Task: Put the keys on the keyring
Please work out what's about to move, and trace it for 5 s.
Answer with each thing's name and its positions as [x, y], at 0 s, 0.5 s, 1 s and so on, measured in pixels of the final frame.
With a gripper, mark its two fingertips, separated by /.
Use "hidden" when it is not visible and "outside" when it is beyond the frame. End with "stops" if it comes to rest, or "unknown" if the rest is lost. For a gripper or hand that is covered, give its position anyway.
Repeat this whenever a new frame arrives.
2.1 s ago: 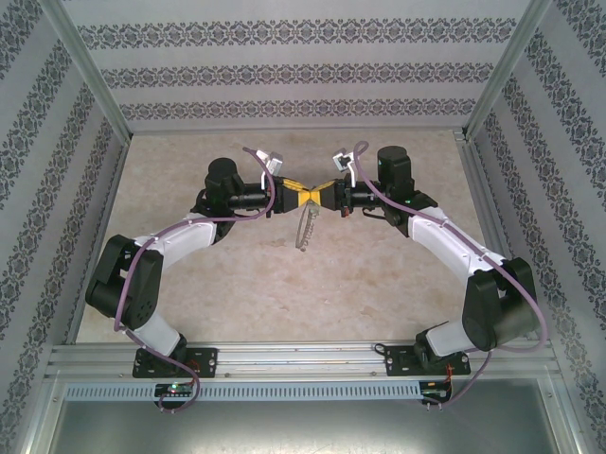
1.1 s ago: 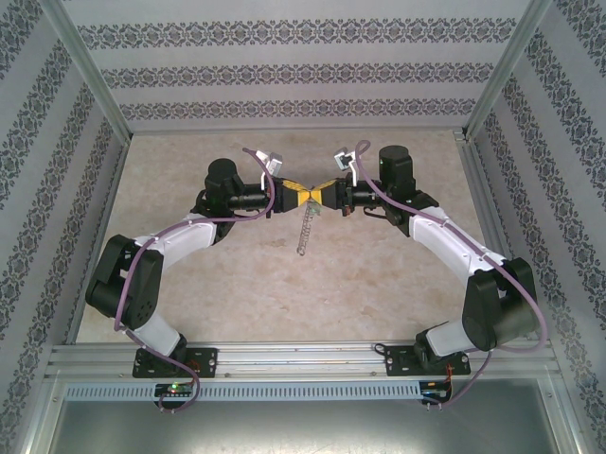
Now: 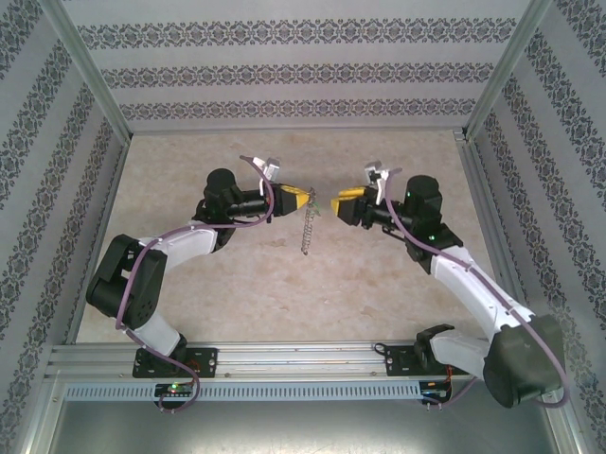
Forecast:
robot's right gripper: [331, 202]/[339, 196] [321, 223]/[329, 217] [311, 212]/[318, 207] [311, 211]/[312, 210] [311, 213]/[311, 213] [304, 215]/[304, 215] [301, 214]/[301, 213] [299, 215]/[303, 211] [323, 203]/[330, 198] [320, 188]/[324, 186] [311, 191]/[314, 189]

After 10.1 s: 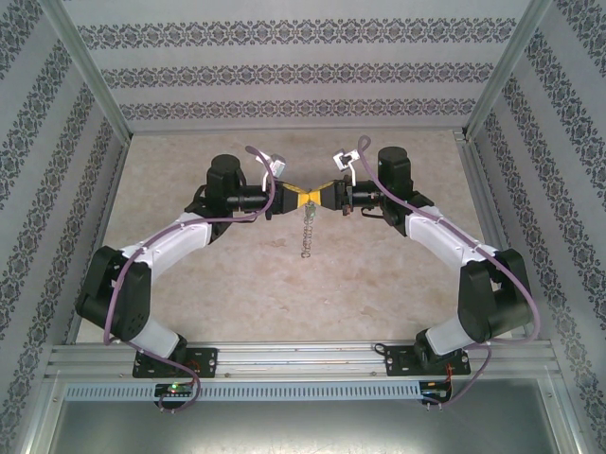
robot's right gripper: [310, 196]/[310, 196] [310, 192]/[312, 190] [326, 184]/[331, 180] [332, 201]/[339, 199] [319, 226]/[327, 223] [314, 229]/[322, 224] [302, 222]/[311, 216] [298, 219]/[306, 213] [303, 216]/[303, 216] [304, 223]/[304, 222] [302, 224]/[303, 223]

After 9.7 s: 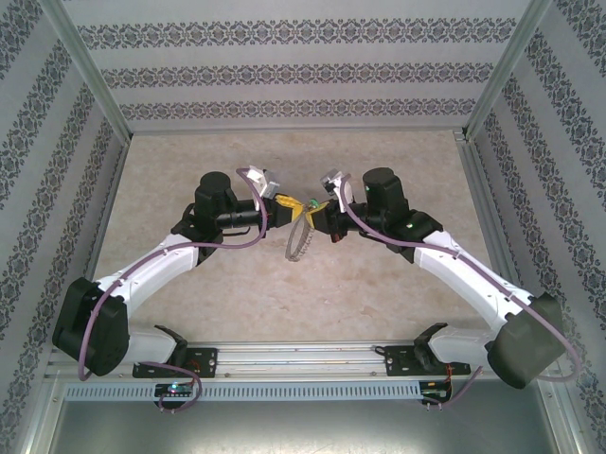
metal keyring plate with small rings: [301, 232] [301, 232] [301, 232] [306, 227] [314, 217] [309, 198] [294, 179] [294, 196] [294, 207] stops
key with green tag: [313, 204] [312, 205] [312, 204] [317, 201] [322, 191] [316, 173] [306, 163] [313, 206] [304, 228] [288, 239] [287, 241]
robot's left gripper: [301, 208]/[302, 208] [302, 208]/[302, 208] [302, 208]/[302, 208] [297, 198]/[303, 210] [274, 190]/[295, 211] [249, 186]/[278, 201] [239, 182]/[270, 195] [240, 184]/[270, 198] [240, 185]/[271, 199] [241, 188]/[271, 201] [228, 185]/[262, 199]
robot's right gripper: [308, 216]/[308, 215] [305, 217]/[305, 217] [305, 217]/[305, 216] [309, 213]/[310, 212] [318, 206]/[319, 205] [308, 184]/[308, 184] [298, 172]/[299, 172] [310, 217]/[310, 216] [301, 234]/[304, 234] [299, 246]/[313, 243] [359, 197]/[390, 198]

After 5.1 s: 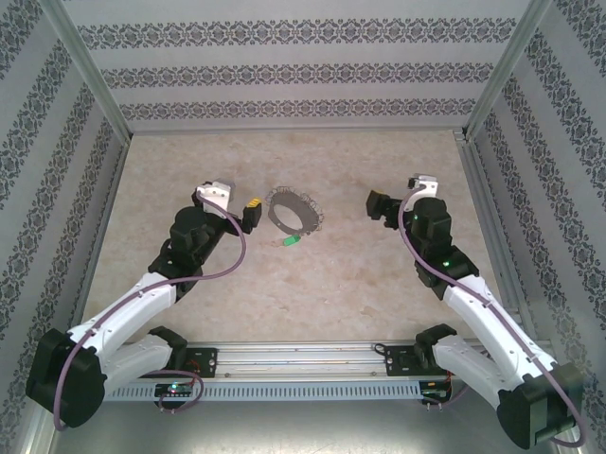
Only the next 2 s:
robot's left gripper: [221, 185]/[256, 198] [188, 210]/[223, 216] [180, 220]/[214, 222] [179, 206]/[211, 207] [180, 208]/[212, 210]
robot's right gripper: [376, 192]/[409, 196] [415, 202]/[449, 213] [405, 209]/[438, 215] [397, 204]/[430, 207] [397, 204]/[429, 207]

